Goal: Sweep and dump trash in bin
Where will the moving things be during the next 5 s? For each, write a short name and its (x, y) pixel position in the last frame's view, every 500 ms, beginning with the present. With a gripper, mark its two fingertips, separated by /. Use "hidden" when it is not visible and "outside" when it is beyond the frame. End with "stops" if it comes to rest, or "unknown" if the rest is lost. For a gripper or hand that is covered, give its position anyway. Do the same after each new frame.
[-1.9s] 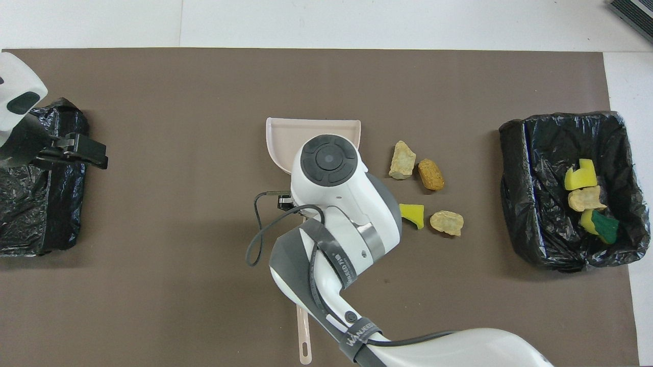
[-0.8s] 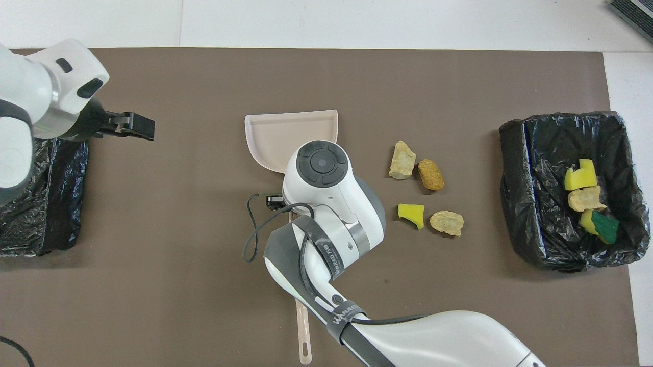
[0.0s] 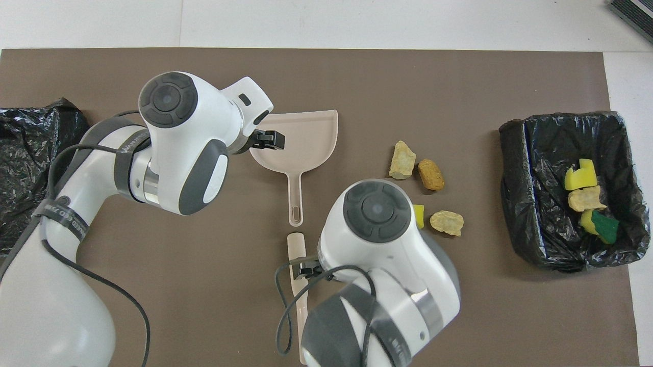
beige dustpan: (293, 153) (293, 153) (293, 153) (298, 149) (274, 140) (257, 140) (254, 143) (257, 144) (258, 144) (243, 166) (259, 189)
beige hand brush: (300, 296) (300, 296) (300, 296) (304, 296) (370, 265) (438, 231) (450, 222) (400, 236) (375, 231) (427, 248) (442, 253)
pale angular bread chunk: (402, 160) (402, 160) (402, 160) (402, 160) (402, 160) (402, 160) (395, 158) (384, 156) stops
brown nugget: (431, 174) (431, 174) (431, 174) (431, 174) (431, 174) (431, 174) (419, 176) (379, 184) (344, 186) stops
yellow-green sponge piece: (411, 215) (411, 215) (411, 215) (411, 215) (411, 215) (411, 215) (409, 215) (377, 217) (342, 219) stops
oval bread piece: (446, 222) (446, 222) (446, 222) (446, 222) (446, 222) (446, 222) (434, 229) hidden hidden (416, 243) (416, 243)
robot's left gripper: (275, 145)/(236, 142) (306, 186)/(267, 183) (310, 203)/(278, 201) (297, 201)/(283, 199) (248, 182)/(235, 177) (211, 176)/(200, 168) (207, 187)/(198, 178) (213, 191)/(201, 179) (213, 189)/(205, 180) (176, 195)/(172, 183) (203, 207)/(203, 194)
robot's right gripper: (353, 270)/(309, 277) (324, 322)/(284, 328) (319, 325)/(291, 330) (315, 325)/(304, 327) (382, 304)/(369, 303) (473, 245)/(461, 246) (468, 245)/(457, 247) (405, 262)/(395, 263) (378, 260)/(366, 259) (445, 266)/(432, 266) (455, 285)/(443, 284)

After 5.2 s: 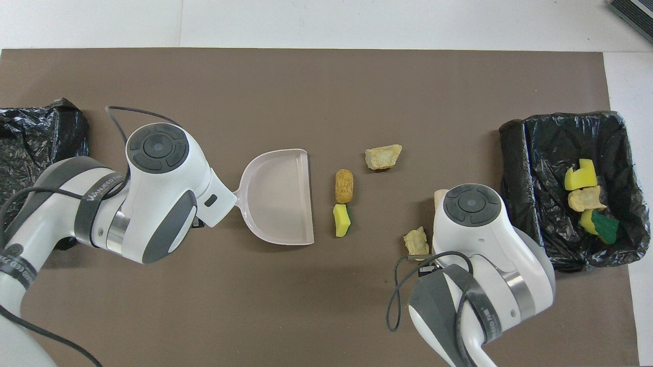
beige dustpan: (267, 199) (287, 209) (302, 211) (307, 211) (298, 209) (295, 208) (299, 209) (298, 205) (273, 202) (284, 237) (292, 238)
beige hand brush: (446, 254) (389, 263) (333, 261) (335, 245) (401, 195) (412, 190) (390, 214) (391, 233) (424, 272) (393, 278) (341, 287)
pale angular bread chunk: (383, 156) (383, 156) (383, 156) (383, 156) (383, 156) (373, 164) (358, 176) (320, 196) (288, 195) (296, 226) (298, 228)
brown nugget: (344, 186) (344, 186) (352, 188) (358, 190) (356, 186) (350, 191) (344, 200) (325, 224) (293, 225) (303, 258) (303, 261)
yellow-green sponge piece: (341, 219) (341, 219) (317, 218) (318, 210) (316, 208) (315, 207) (318, 207) (298, 216) (268, 216) (277, 248) (281, 251)
oval bread piece: (416, 243) (376, 251) hidden hidden (362, 242) (362, 242) (362, 242) (365, 238) (364, 233) (362, 233) (319, 242)
robot's left gripper: (206, 208)/(205, 195) (224, 217)/(224, 204) (236, 220)/(237, 206) (246, 220)/(246, 207) (231, 220)/(230, 207) (234, 226)/(233, 213) (239, 226)/(237, 213) (240, 223)/(239, 210) (206, 215)/(205, 202) (217, 248)/(217, 234) (230, 255)/(229, 242)
robot's right gripper: (442, 285)/(430, 285) (394, 292)/(384, 291) (329, 295)/(319, 292) (357, 270)/(345, 270) (436, 210)/(425, 214) (424, 215)/(415, 220) (369, 262)/(359, 265) (385, 260)/(373, 261) (435, 302)/(423, 302) (401, 308)/(390, 308) (345, 321)/(334, 320)

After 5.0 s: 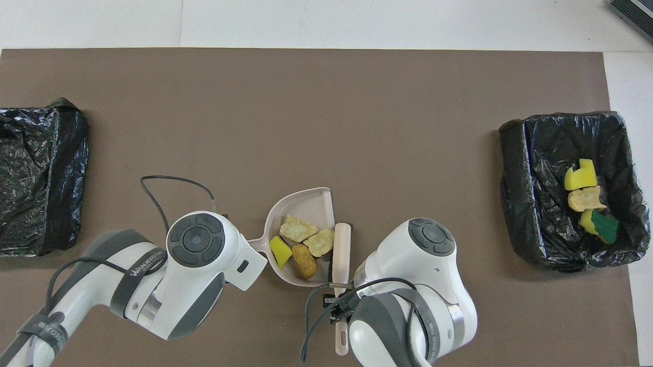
beige dustpan: (292, 239) (282, 223) (264, 203) (211, 184) (147, 164) (40, 179) (2, 176) (0, 171) hidden hidden (48, 158)
beige hand brush: (342, 286) (345, 288) (363, 288) (350, 291) (327, 295) (318, 300) stops
pale angular bread chunk: (298, 228) (282, 210) (263, 192) (211, 172) (150, 151) (37, 164) hidden (2, 157) (1, 148) (7, 147) hidden
brown nugget: (303, 261) (288, 253) (272, 238) (220, 221) (157, 204) (41, 219) hidden hidden (14, 210) stops
yellow-green sponge piece: (281, 251) (267, 234) (249, 215) (196, 196) (132, 177) hidden hidden hidden hidden (1, 188) (1, 188)
oval bread piece: (319, 242) (299, 230) (279, 212) (228, 194) (166, 175) (50, 189) (3, 185) (15, 186) (34, 189) (34, 189) hidden
robot's left gripper: (230, 255)/(229, 242) (229, 241)/(228, 228) (198, 220)/(197, 206) (116, 190)/(116, 176) (1, 178)/(3, 163) outside outside outside outside outside outside
robot's right gripper: (346, 320)/(335, 320) (346, 316)/(334, 316) (378, 324)/(366, 325) (347, 330)/(335, 330) (323, 332)/(312, 332) (322, 335)/(311, 336) (335, 331)/(302, 333) (351, 289)/(311, 290) (407, 213)/(365, 213) (475, 171)/(427, 173) (578, 173)/(522, 172)

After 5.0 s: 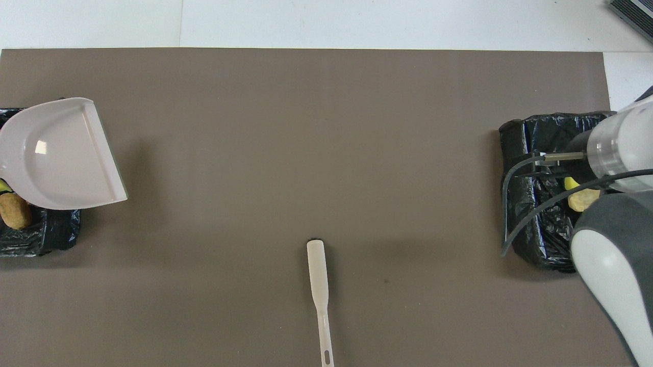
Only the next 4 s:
beige dustpan: (48, 158) (53, 156) (213, 124) (266, 132) (303, 144) (325, 156) stops
robot's left gripper: outside (75, 194)/(64, 184) (201, 184)/(188, 179) (290, 198)/(277, 198) (333, 215)/(320, 214) (324, 199)/(294, 199) (254, 147)/(212, 154) (141, 133)/(94, 134) (86, 143)/(37, 142)
robot's right gripper: (577, 173)/(521, 172) (624, 189)/(568, 179) (646, 190)/(589, 184) (639, 188)/(582, 183) stops

